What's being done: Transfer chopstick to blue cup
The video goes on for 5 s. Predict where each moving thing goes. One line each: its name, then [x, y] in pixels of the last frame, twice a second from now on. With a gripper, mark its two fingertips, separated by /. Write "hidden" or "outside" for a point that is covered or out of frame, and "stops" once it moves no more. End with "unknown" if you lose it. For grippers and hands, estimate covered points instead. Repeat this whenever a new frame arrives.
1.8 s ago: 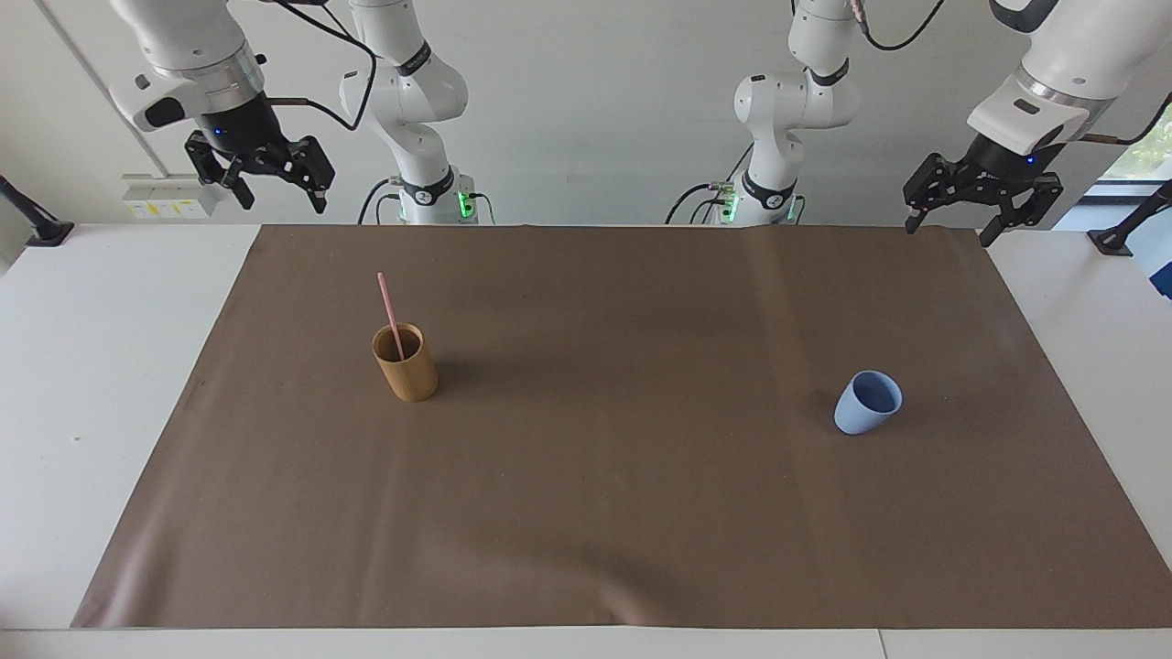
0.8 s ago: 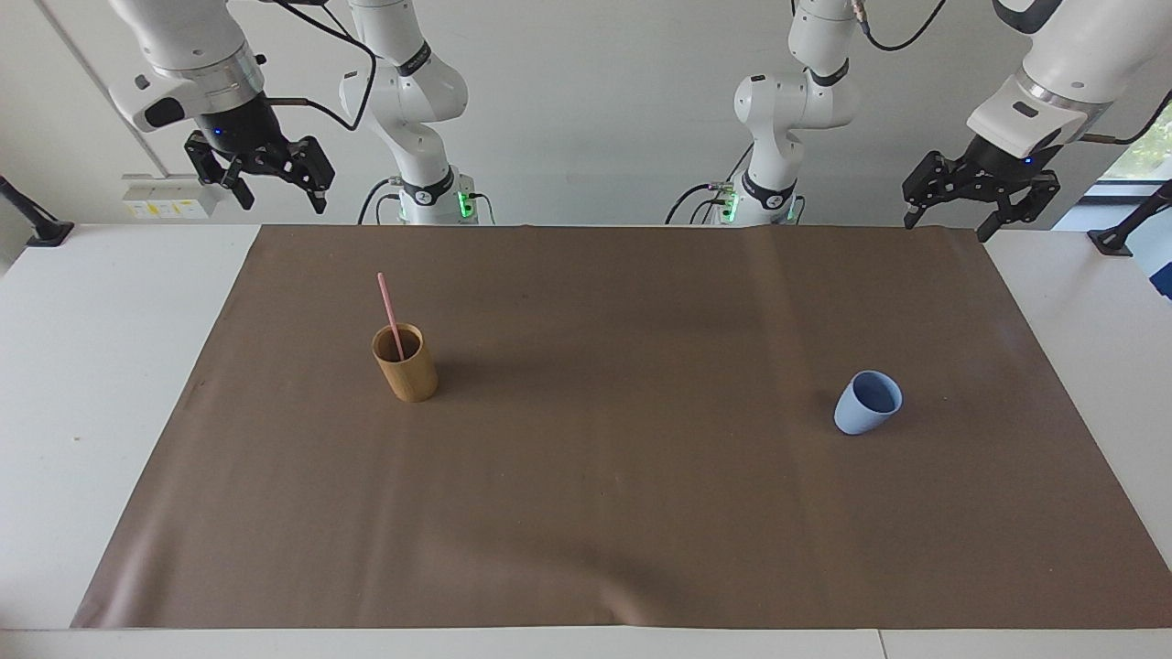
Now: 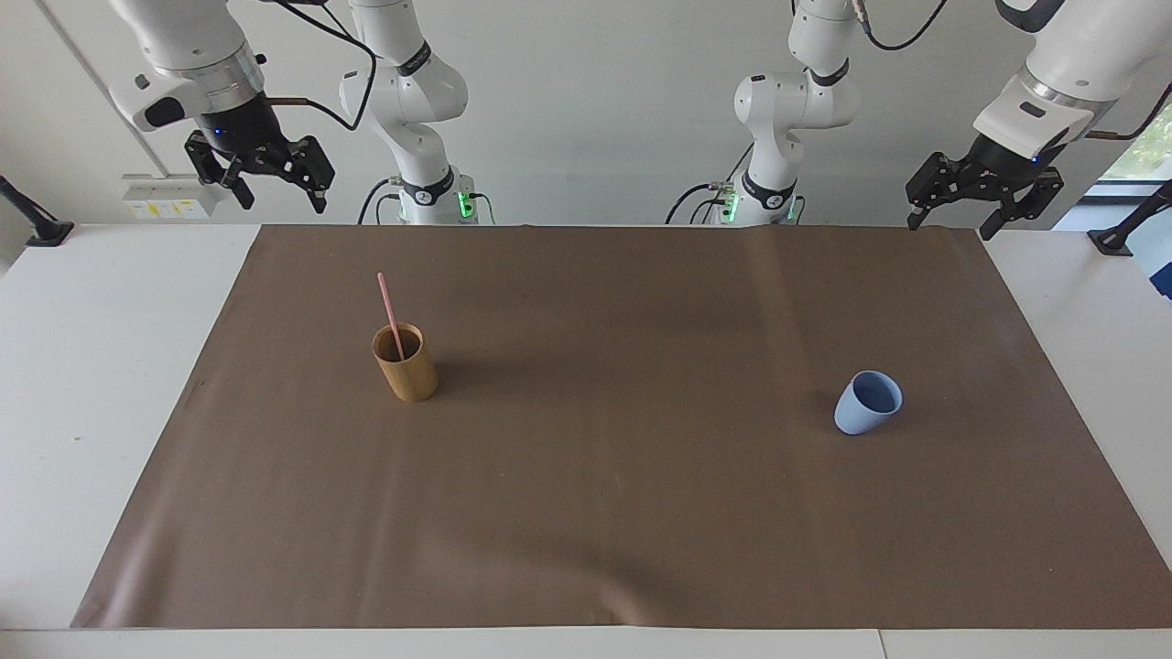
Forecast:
blue cup: [868, 403] [868, 403] [868, 403] [868, 403] [868, 403] [868, 403] [868, 403] [868, 404] [848, 394] [729, 369] [637, 349]
robot's left gripper: [918, 226]/[985, 234] [921, 227]/[989, 234] [924, 229]/[992, 236] [929, 238]/[998, 245] [932, 306]/[998, 310] [902, 365]/[961, 367] [879, 402]/[930, 404] [890, 410]/[900, 410] [871, 396]/[874, 396] [739, 376]/[742, 376] [643, 349]/[646, 350]

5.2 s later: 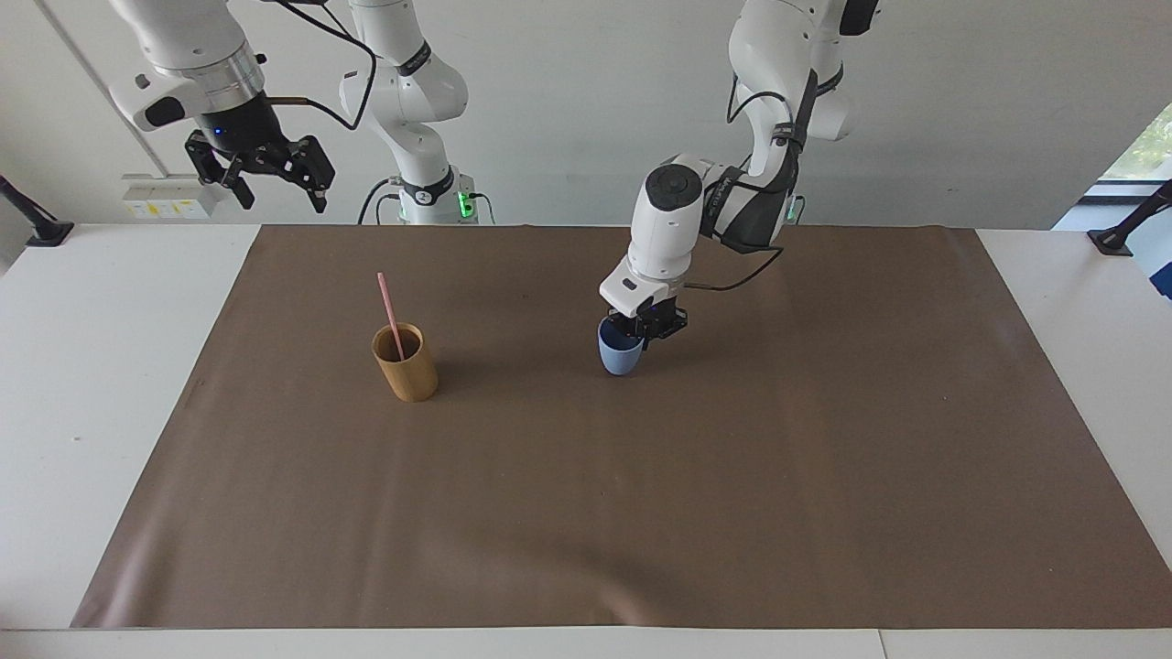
pink chopstick: [396, 331] [396, 331] [396, 331] [396, 331] [396, 331] [396, 331] [396, 331] [392, 329] [386, 324] [380, 300] [445, 262]
robot's left gripper: [631, 347]/[635, 347] [620, 344]/[661, 347] [719, 308]/[776, 314] [855, 285]/[921, 295] [913, 251]/[980, 259] stops
robot's right gripper: [254, 205]/[322, 208] [266, 212]/[332, 215] [321, 279]/[381, 278] [372, 313]/[427, 308] [362, 308]/[414, 301] [373, 300]/[402, 297] [377, 299]/[394, 297] [381, 298]/[389, 297] [372, 277]/[377, 277] [360, 204]/[365, 203] [439, 201]/[445, 201]

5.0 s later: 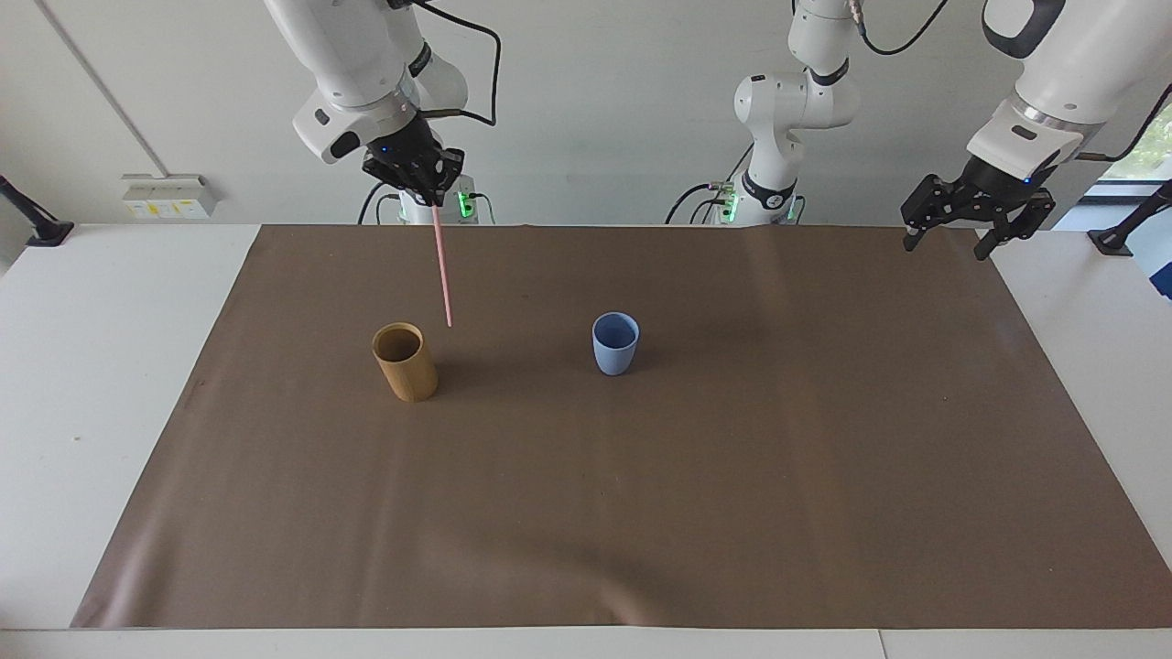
pink chopstick: [441, 262] [546, 263] [613, 262] [621, 264] [620, 269] [618, 281] [616, 292] stops
robot's right gripper: [437, 201]/[442, 201] [539, 203]/[544, 203] [624, 211]/[628, 212] [624, 212]/[629, 213] [626, 215]/[630, 216] [622, 232]/[626, 234] [621, 243]/[625, 244] [600, 238]/[641, 249] [534, 246]/[592, 252] [422, 239]/[486, 244] [361, 215]/[427, 224]

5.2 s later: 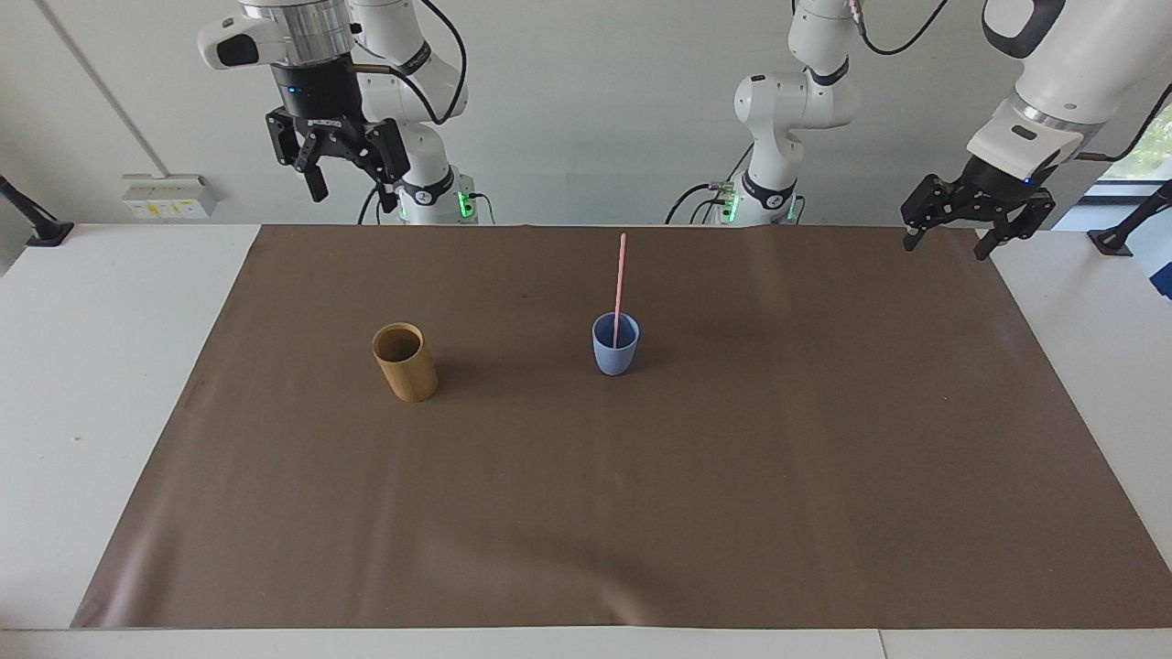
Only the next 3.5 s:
robot's right gripper: [326, 200]/[391, 210] [254, 182]/[320, 194] [268, 213]/[328, 226] [264, 212]/[328, 222] [248, 215]/[310, 227] [264, 212]/[327, 222] stops

